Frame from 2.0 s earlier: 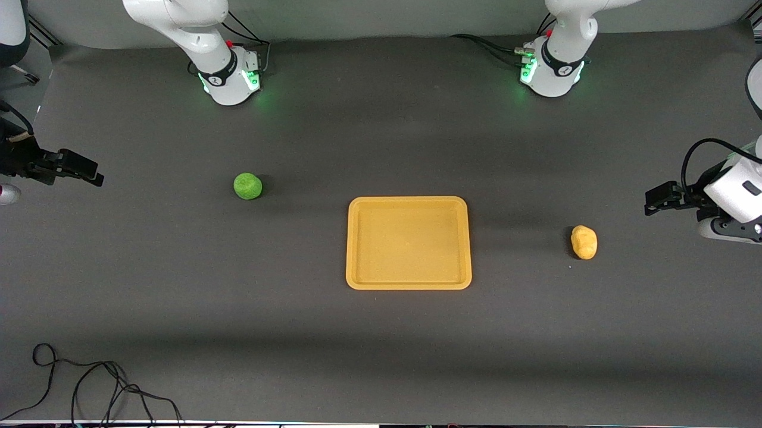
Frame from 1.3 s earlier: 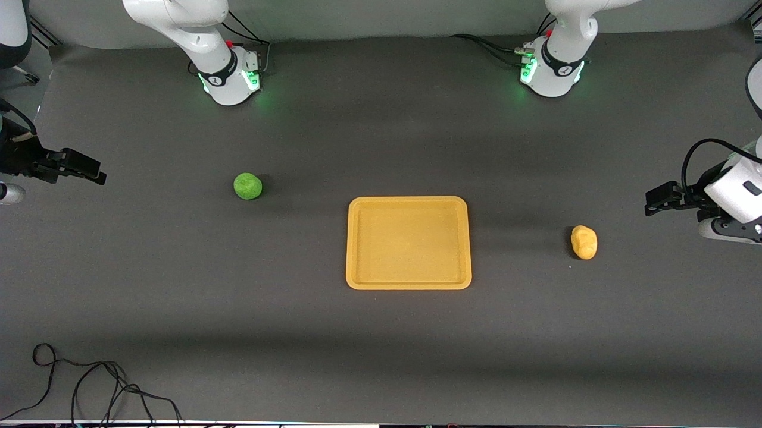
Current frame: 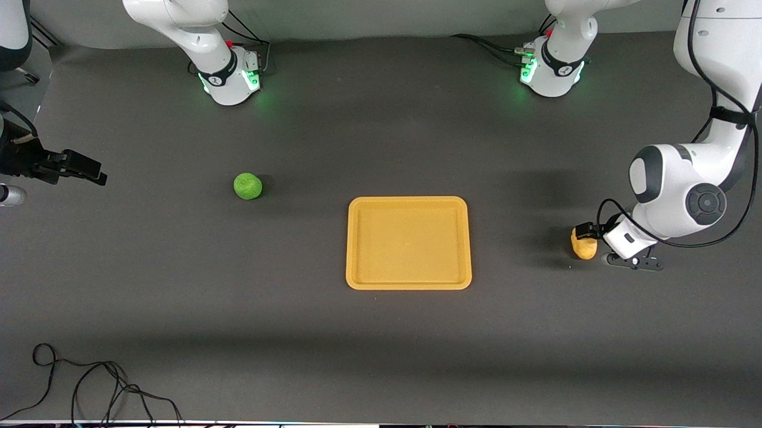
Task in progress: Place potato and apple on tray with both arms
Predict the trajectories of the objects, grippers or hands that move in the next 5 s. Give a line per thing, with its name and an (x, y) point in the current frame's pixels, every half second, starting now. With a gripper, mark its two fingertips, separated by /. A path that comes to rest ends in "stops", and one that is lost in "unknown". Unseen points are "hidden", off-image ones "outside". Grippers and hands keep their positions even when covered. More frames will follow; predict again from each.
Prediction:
yellow potato: (583, 243) (583, 243) (564, 243) (520, 245) hidden hidden hidden hidden (450, 237) stops
green apple: (248, 185) (248, 185) (248, 185) (248, 185) (248, 185) (248, 185) (248, 185) (248, 185) (248, 185) (246, 188) (235, 196)
robot's left gripper: (579, 236)/(611, 240) (571, 237)/(600, 240) (580, 236)/(600, 237) (511, 240)/(533, 239) (453, 230)/(474, 229) (441, 227)/(461, 226) (439, 230)/(459, 229) (436, 236)/(463, 235) (444, 257)/(478, 253) (512, 259)/(551, 253) (600, 225)/(646, 226)
robot's right gripper: (59, 180)/(103, 181) (59, 180)/(103, 181) (61, 180)/(105, 182) (67, 181)/(111, 181) (126, 147)/(170, 147) (159, 114)/(200, 110) (185, 145)/(221, 142) (215, 175)/(246, 172) (229, 185)/(258, 182) (235, 186)/(258, 185) (223, 194)/(248, 192)

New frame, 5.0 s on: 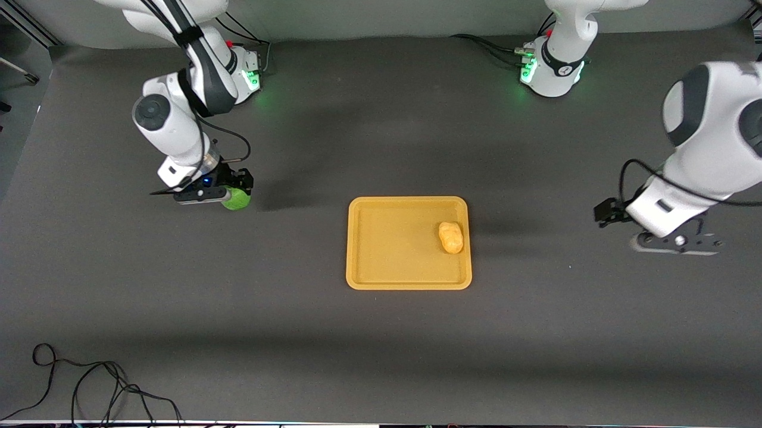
green apple: (235, 196) (228, 201) (329, 224) (408, 216) (405, 238) (404, 244) stops
robot's left gripper: (600, 225)/(646, 226) (632, 222)/(680, 227) (630, 220)/(677, 226) (631, 220)/(678, 226) (631, 220)/(678, 226) (639, 211)/(687, 217) stops
robot's right gripper: (223, 194)/(248, 192) (204, 198)/(234, 196) (317, 218)/(348, 218) (398, 210)/(425, 211) (391, 238)/(416, 240) (391, 242)/(416, 243) (388, 242)/(419, 244) (375, 226)/(413, 229) (275, 217)/(322, 217) (161, 197)/(209, 193) (75, 194)/(122, 194)

